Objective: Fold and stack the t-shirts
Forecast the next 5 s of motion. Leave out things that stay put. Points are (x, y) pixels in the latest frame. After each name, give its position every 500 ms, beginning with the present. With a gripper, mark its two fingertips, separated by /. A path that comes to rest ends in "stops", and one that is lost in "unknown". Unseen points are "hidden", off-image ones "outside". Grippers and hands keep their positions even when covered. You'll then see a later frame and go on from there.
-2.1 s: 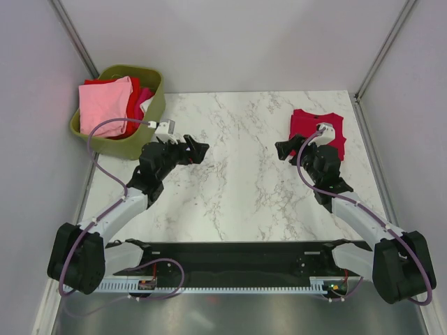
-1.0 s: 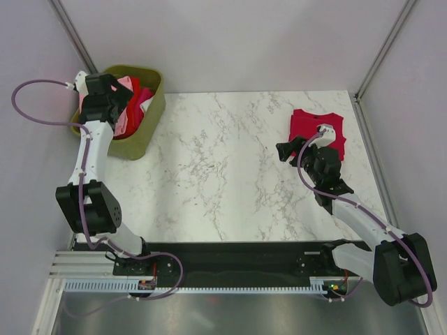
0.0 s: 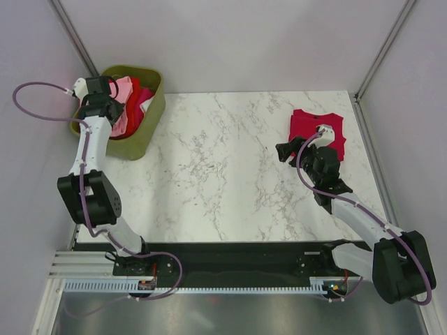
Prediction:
pink t-shirt: (109, 107) (183, 102) (229, 169) (241, 190) (241, 190) (242, 190) (251, 188) (267, 182) (269, 182) (270, 182) (259, 180)
robot's left gripper: (118, 111)/(118, 111) (185, 73)/(185, 73) (193, 123)/(203, 108) (196, 155)/(213, 147) (221, 155)/(238, 155) (222, 155)/(238, 155) (240, 162)/(255, 165) (248, 177)/(265, 184) (253, 179)/(270, 187) (261, 184)/(264, 185) (221, 157)/(221, 157)
robot's right gripper: (277, 145)/(292, 148) (278, 145)/(293, 148) (282, 143)/(298, 146) (279, 151)/(288, 153) (259, 173)/(268, 173) (259, 176)/(265, 175) (286, 158)/(286, 158) (299, 161)/(299, 161) (301, 160)/(301, 160) (306, 161)/(306, 161) (307, 161)/(307, 161)

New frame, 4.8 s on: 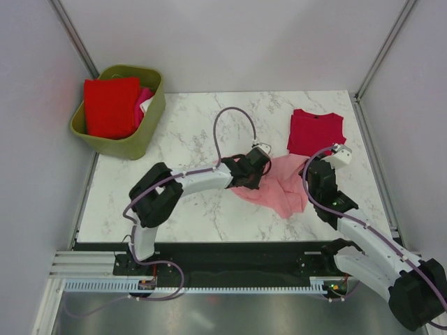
pink t-shirt: (270, 183) (247, 177) (229, 165) (230, 172) (230, 178) (230, 178) (234, 169) (245, 164) (248, 167) (235, 167) (231, 163)
folded crimson t-shirt: (317, 135) (317, 135) (317, 135) (317, 135) (317, 135) (317, 135) (320, 136) (330, 139) (343, 142) stops
robot's left gripper: (254, 182)/(254, 182) (182, 139)/(182, 139) (149, 155)/(149, 155) (120, 158)/(120, 158) (145, 156)/(145, 156) (164, 148)/(164, 148) (174, 138)/(174, 138) (200, 138)/(200, 138) (185, 136)/(185, 136) (160, 150)/(160, 150) (135, 156)/(135, 156)
robot's right gripper: (308, 160)/(308, 160) (306, 162)/(306, 162) (307, 149)/(307, 149) (325, 144)/(325, 144) (311, 139)/(311, 139) (285, 130)/(285, 130) (282, 130)/(282, 130) (311, 133)/(311, 133) (303, 135)/(303, 135) (297, 135)/(297, 135) (318, 130)/(318, 130)

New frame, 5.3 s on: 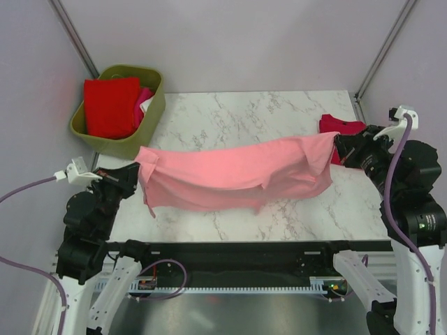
pink t-shirt: (236, 173) (241, 175) (236, 153) stops
robot's left gripper: (137, 162)/(137, 162) (166, 151)/(166, 151) (164, 126)/(178, 112) (155, 154)/(172, 144) (171, 173)/(188, 166) (172, 170)/(189, 164) (175, 175)/(192, 169) (179, 173)/(195, 167) (205, 176)/(223, 175) (202, 174)/(220, 172) (200, 175)/(218, 174)
robot's right gripper: (334, 134)/(334, 134) (300, 126)/(300, 126) (286, 101)/(301, 108) (298, 148)/(310, 153) (290, 174)/(301, 179) (288, 181)/(294, 184) (284, 156)/(284, 156) (279, 150)/(287, 155) (287, 167)/(294, 170) (289, 171)/(289, 171) (290, 171)/(303, 178)

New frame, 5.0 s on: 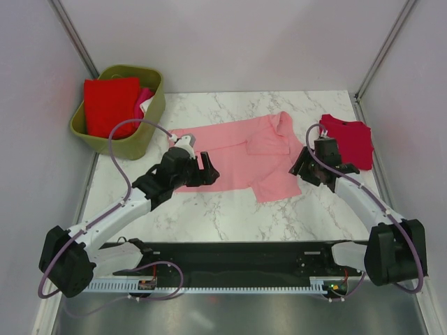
pink t-shirt: (237, 156) (237, 156) (237, 156) (237, 156) (245, 157) (251, 161) stops
robot's left gripper: (200, 175)/(218, 174) (193, 176)/(211, 174) (180, 178)/(199, 174) (174, 180)/(192, 174) (171, 186)/(188, 181) (186, 191)/(202, 192) (187, 199)/(196, 201) (182, 201)/(187, 201) (169, 193)/(177, 191) (180, 199)/(196, 200) (169, 196)/(185, 196)
robot's right gripper: (290, 171)/(303, 177) (299, 182)/(305, 185) (297, 191)/(303, 194) (299, 188)/(299, 188) (327, 180)/(327, 180) (318, 192)/(318, 192) (314, 191)/(314, 191) stops

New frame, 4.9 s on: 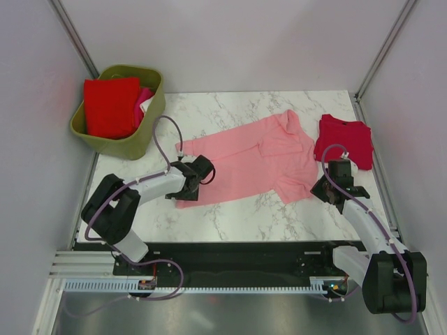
pink t-shirt: (249, 161) (246, 161) (246, 161) (246, 161) (246, 161) (240, 161) stops
robot's left gripper: (170, 197)/(186, 198) (154, 196)/(170, 192) (152, 192)/(166, 185) (169, 194)/(185, 190) (168, 189)/(183, 187) (156, 188)/(171, 184) (148, 189)/(162, 182) (140, 191)/(153, 182) (140, 184)/(152, 174) (156, 195)/(170, 186) (157, 199)/(169, 192)

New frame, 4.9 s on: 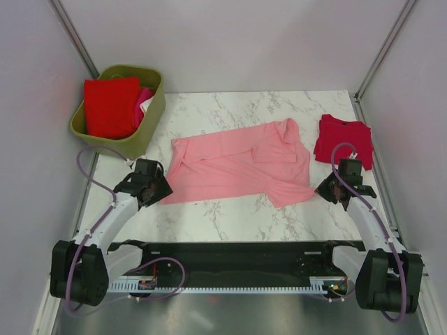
pink t-shirt: (239, 163) (239, 164) (239, 164) (239, 164) (238, 154) (230, 130) (242, 145) (264, 176) (245, 164) (243, 134) (241, 105)
robot's left gripper: (157, 199)/(169, 191) (156, 203)/(167, 196) (160, 200)/(163, 198) (160, 192)/(160, 192) (160, 161)/(160, 161) (138, 109)/(138, 109) (110, 88)/(110, 88) (122, 105)/(122, 105) (150, 95)/(150, 95) (134, 18)/(134, 18) (168, 116)/(168, 116)
robot's right gripper: (316, 191)/(316, 191) (314, 190)/(314, 190) (313, 190)/(313, 190) (310, 188)/(310, 188) (306, 171)/(306, 171) (321, 101)/(321, 101) (410, 76)/(410, 76) (425, 75)/(425, 75) (337, 70)/(337, 70) (375, 7)/(375, 7) (324, 111)/(324, 111)

